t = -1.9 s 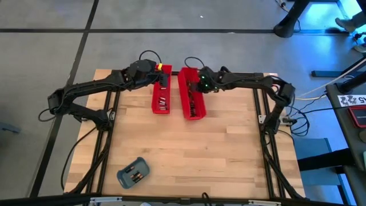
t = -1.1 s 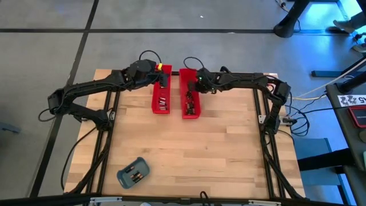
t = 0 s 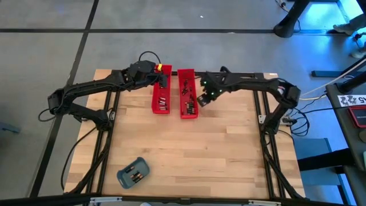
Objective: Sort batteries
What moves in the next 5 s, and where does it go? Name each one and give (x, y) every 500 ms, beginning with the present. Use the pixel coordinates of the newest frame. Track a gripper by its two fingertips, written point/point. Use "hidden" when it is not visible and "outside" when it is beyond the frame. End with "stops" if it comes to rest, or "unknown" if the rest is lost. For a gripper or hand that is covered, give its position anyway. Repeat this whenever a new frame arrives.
red bin with dark batteries: (188, 94) (183, 92) (180, 91) stops
robot's left gripper: (163, 74)/(168, 75) (163, 74)/(168, 76) (162, 75)/(168, 76) (162, 75)/(167, 76) (143, 86)/(148, 86) (149, 87)/(150, 88) (153, 84)/(154, 84) (147, 87)/(148, 88) (146, 88)/(148, 88) (146, 88)/(148, 88) (144, 86)/(145, 86)
robot's right gripper: (204, 101)/(206, 99) (191, 99)/(192, 99) (188, 97)/(188, 97) (187, 93)/(188, 93) (191, 89)/(192, 89) (189, 98)/(189, 98) (189, 92)/(189, 91) (195, 97)/(195, 97) (189, 117)/(189, 117) (186, 108)/(186, 108) (191, 99)/(191, 99)

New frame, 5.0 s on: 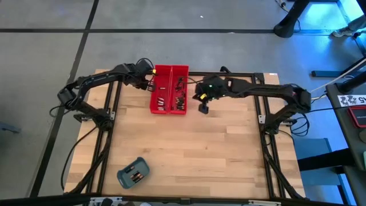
blue-grey tub with batteries: (133, 173) (133, 173) (133, 173) (133, 173) (133, 173) (133, 173) (134, 172) (142, 162) (158, 146) (170, 135) (178, 135)
robot's left gripper: (144, 86)/(145, 86) (144, 98)/(144, 98) (151, 97)/(151, 97) (144, 95)/(144, 95) (140, 134)/(140, 134) (130, 161)/(133, 167) (134, 158)/(137, 163) (145, 152)/(146, 152) (158, 132)/(158, 132) (167, 127)/(167, 127) (172, 128)/(174, 128)
robot's right gripper: (191, 99)/(191, 99) (199, 97)/(199, 97) (200, 98)/(200, 98) (200, 98)/(200, 98) (197, 96)/(197, 96) (196, 95)/(196, 94) (196, 95)/(196, 94) (196, 95)/(196, 95) (204, 101)/(204, 100) (206, 104)/(206, 104) (207, 105)/(207, 105)

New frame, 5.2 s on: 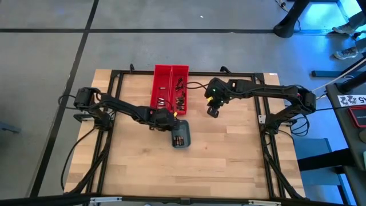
blue-grey tub with batteries: (180, 134) (180, 134) (181, 134) (181, 134) (185, 135) (194, 137) (212, 119) (205, 91) (199, 81) (196, 82) (196, 82)
robot's left gripper: (171, 128)/(175, 128) (162, 128)/(167, 129) (145, 121)/(149, 124) (143, 126)/(146, 130) (143, 130)/(146, 133) (143, 130)/(147, 134) (144, 129)/(147, 132) (144, 128)/(147, 132) (142, 125)/(145, 128) stops
robot's right gripper: (208, 105)/(208, 105) (212, 121)/(212, 121) (193, 135)/(195, 132) (187, 130)/(194, 127) (189, 132)/(192, 131) (195, 133)/(196, 133) (222, 115)/(222, 115) (215, 88)/(215, 88) (208, 82)/(208, 82) (202, 82)/(202, 82) (201, 81)/(203, 82)

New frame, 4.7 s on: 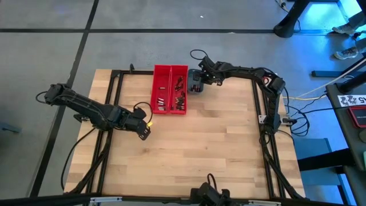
robot's left gripper: (142, 124)/(146, 128) (142, 124)/(146, 128) (142, 122)/(146, 125) (140, 109)/(143, 111) (141, 108)/(144, 110) (140, 107)/(144, 110) (140, 105)/(144, 108) (140, 105)/(143, 108) (140, 105)/(143, 108) (143, 104)/(146, 107) (138, 97)/(140, 100)
robot's right gripper: (202, 82)/(202, 82) (200, 81)/(204, 82) (201, 77)/(206, 77) (198, 108)/(202, 103) (201, 138)/(202, 131) (234, 114)/(234, 111) (238, 110)/(238, 110) (241, 107)/(241, 107) (233, 110)/(233, 110) (229, 116)/(229, 116) (228, 115)/(228, 115)

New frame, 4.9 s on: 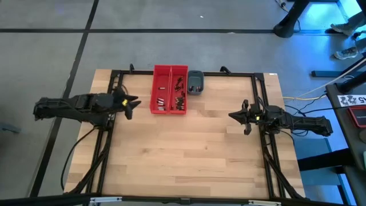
robot's left gripper: (139, 97)/(141, 101) (144, 103)/(145, 106) (147, 113)/(147, 116) (147, 118)/(147, 119) stops

